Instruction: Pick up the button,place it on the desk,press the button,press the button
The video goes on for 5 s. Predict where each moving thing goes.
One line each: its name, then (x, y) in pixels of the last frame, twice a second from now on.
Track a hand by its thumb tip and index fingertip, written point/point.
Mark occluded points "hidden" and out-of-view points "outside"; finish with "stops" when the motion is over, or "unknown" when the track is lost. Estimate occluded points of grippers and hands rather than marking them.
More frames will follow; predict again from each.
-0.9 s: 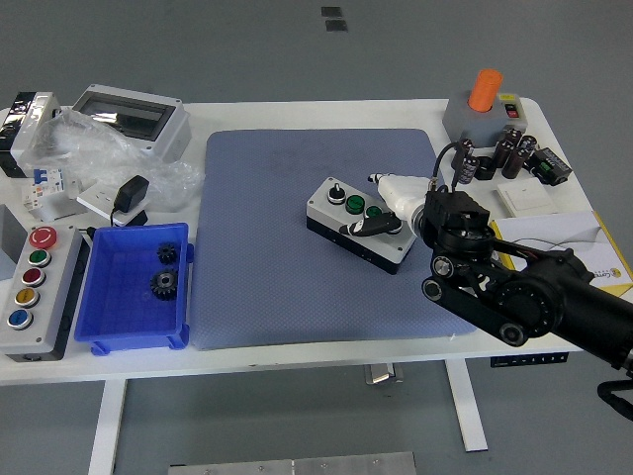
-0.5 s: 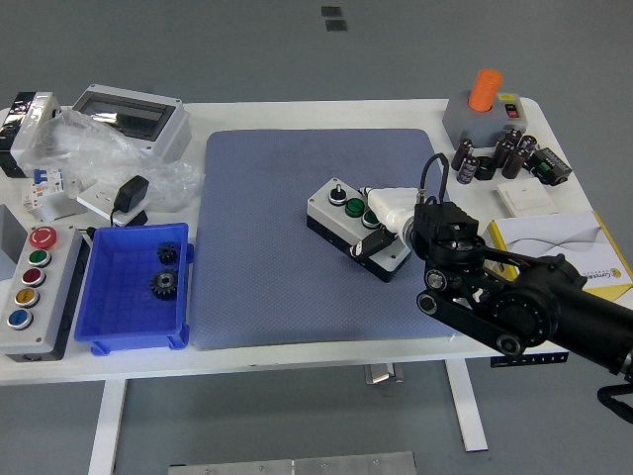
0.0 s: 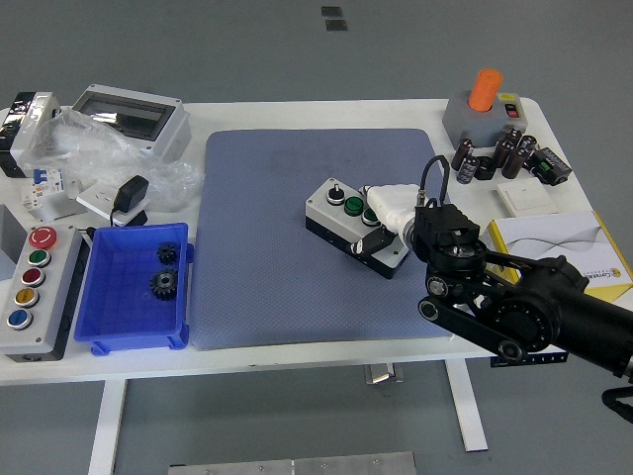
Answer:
grey four-button control box: (357, 228) (284, 251) (281, 250) (305, 252) (303, 260) stops
white five-fingered robot hand: (353, 250)/(361, 189) (294, 279)/(271, 214) (294, 277)/(262, 216) (312, 278)/(286, 219) (310, 285)/(284, 226) (310, 284)/(277, 223) (319, 290)/(281, 224) (325, 297)/(291, 228) (321, 293)/(291, 218) (354, 241)/(335, 153) (395, 243)/(370, 176)

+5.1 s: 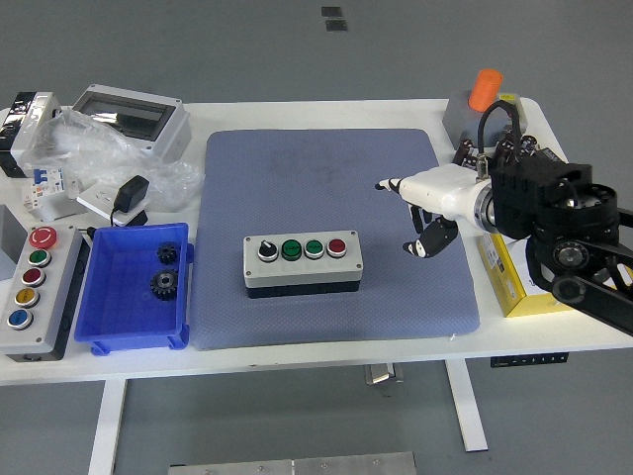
white five-fingered robot hand: (404, 246)/(376, 186) (351, 262)/(319, 225) (341, 284)/(313, 244) (339, 279)/(312, 240) (350, 271)/(321, 238) (360, 275)/(334, 240) (370, 282)/(343, 243) (338, 258)/(308, 220) (361, 175)/(348, 128) (453, 81)/(450, 49) (483, 60)/(491, 23)

